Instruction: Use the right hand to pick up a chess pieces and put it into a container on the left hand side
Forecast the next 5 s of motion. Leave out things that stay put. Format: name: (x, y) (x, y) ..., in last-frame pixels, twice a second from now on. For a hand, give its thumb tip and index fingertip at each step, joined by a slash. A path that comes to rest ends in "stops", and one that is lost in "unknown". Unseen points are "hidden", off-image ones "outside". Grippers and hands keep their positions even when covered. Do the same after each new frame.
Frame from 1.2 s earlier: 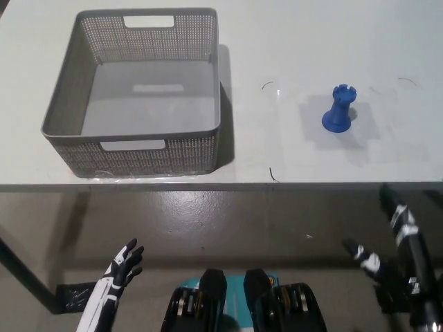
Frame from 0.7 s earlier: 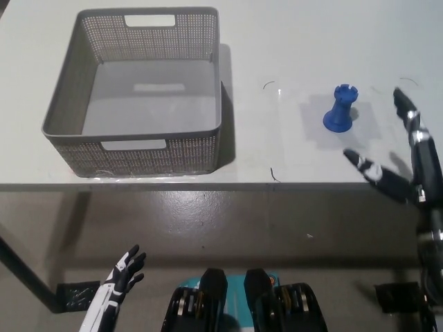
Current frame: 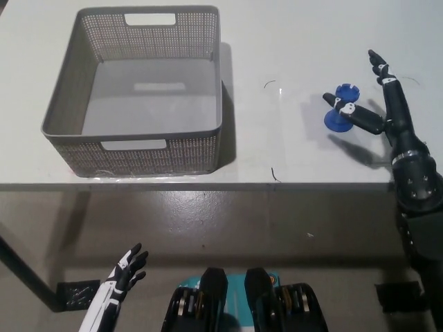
blue rook chess piece: (341, 109) (341, 109) (341, 109) (341, 109) (347, 107) (368, 108) (377, 83) hidden (179, 17) (166, 49) (152, 102)
left robot hand: (145, 273)/(141, 243) (150, 275)/(146, 245) (156, 274)/(153, 244) (159, 269)/(157, 240) (160, 268)/(158, 239) (163, 264)/(161, 235) (165, 259)/(164, 231) (166, 263)/(165, 234) (168, 265)/(167, 237) (169, 265)/(168, 236) (171, 264)/(171, 235)
right robot hand: (324, 95)/(370, 50) (328, 98)/(371, 57) (324, 98)/(365, 62) (312, 98)/(351, 63) (325, 103)/(357, 75) (355, 100)/(370, 83) (359, 71)/(364, 49) outside (152, 8)/(159, 0) (144, 44)/(147, 13) (135, 77)/(148, 30)

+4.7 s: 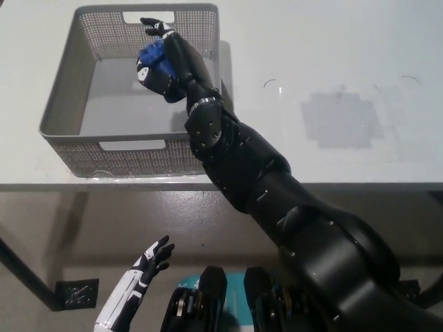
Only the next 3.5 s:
blue rook chess piece: (160, 65) (147, 127) (125, 133) (123, 133) (123, 133) (123, 133) stops
left robot hand: (169, 264)/(168, 236) (172, 264)/(172, 235) (173, 264)/(174, 235) (171, 279)/(172, 250) (172, 312)/(170, 285) (169, 324)/(166, 296) (155, 315)/(153, 284) (134, 301)/(130, 271)
right robot hand: (139, 62)/(141, 19) (132, 86)/(152, 37) (125, 71)/(150, 10) (174, 46)/(217, 0) (283, 162)/(328, 99) (338, 268)/(380, 207) (337, 326)/(371, 275) (323, 320)/(350, 270)

